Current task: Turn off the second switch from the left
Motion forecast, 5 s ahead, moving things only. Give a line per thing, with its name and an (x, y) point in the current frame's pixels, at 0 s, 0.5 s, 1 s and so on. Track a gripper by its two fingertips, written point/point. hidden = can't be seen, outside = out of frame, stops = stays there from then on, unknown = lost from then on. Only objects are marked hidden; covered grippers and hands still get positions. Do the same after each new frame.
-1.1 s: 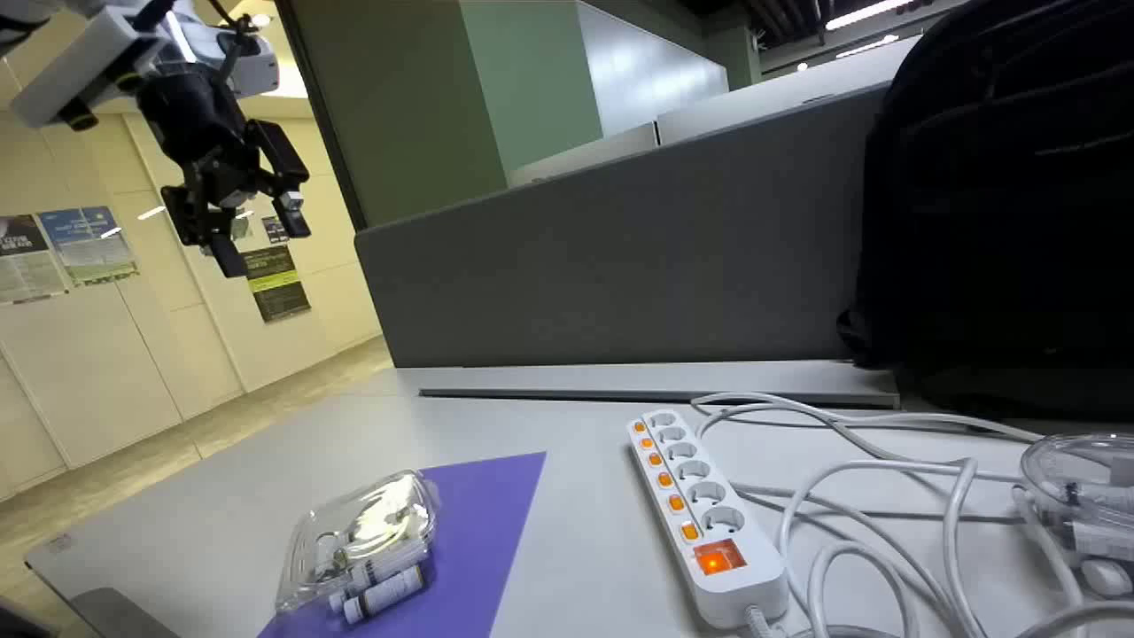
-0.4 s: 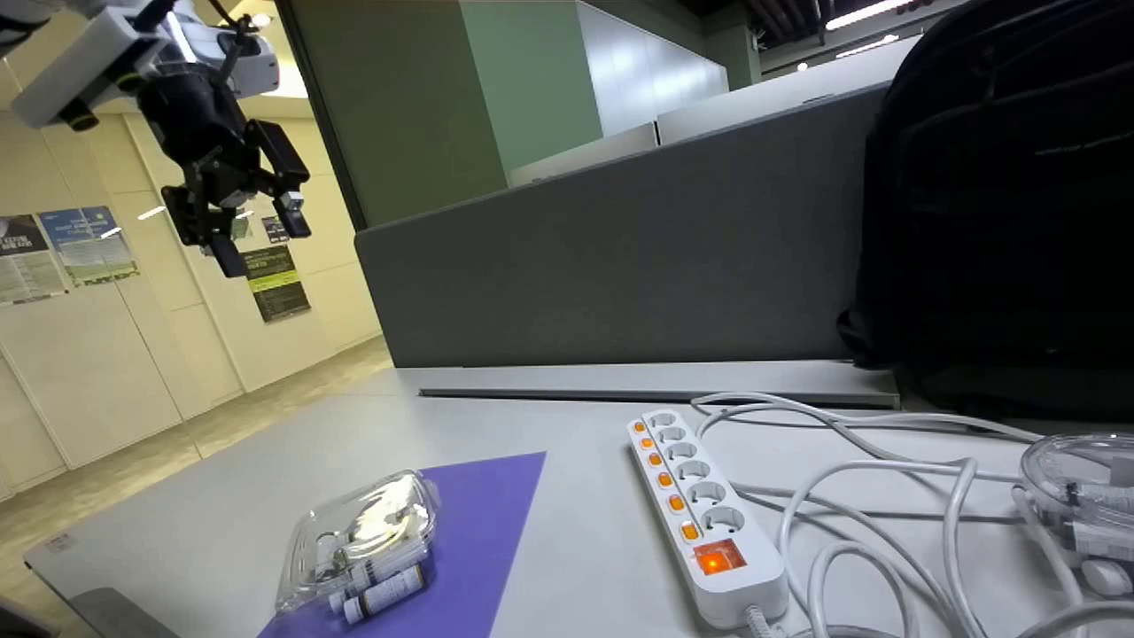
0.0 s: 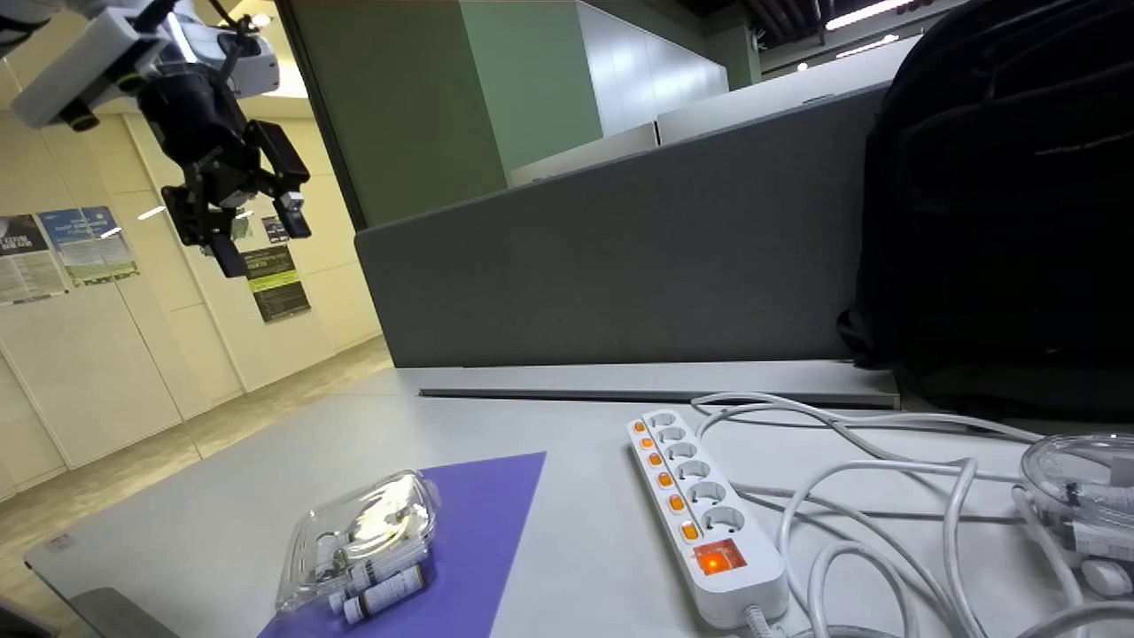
black robot gripper: (237, 275)/(298, 236) (346, 284)/(399, 254) (478, 347)/(510, 339) (514, 357)/(538, 351) (551, 366)/(565, 363) (586, 384)/(593, 382) (618, 418)/(625, 416) (640, 431)/(647, 429) (646, 435)/(653, 433) (641, 437)/(648, 435) (637, 440)/(644, 439)

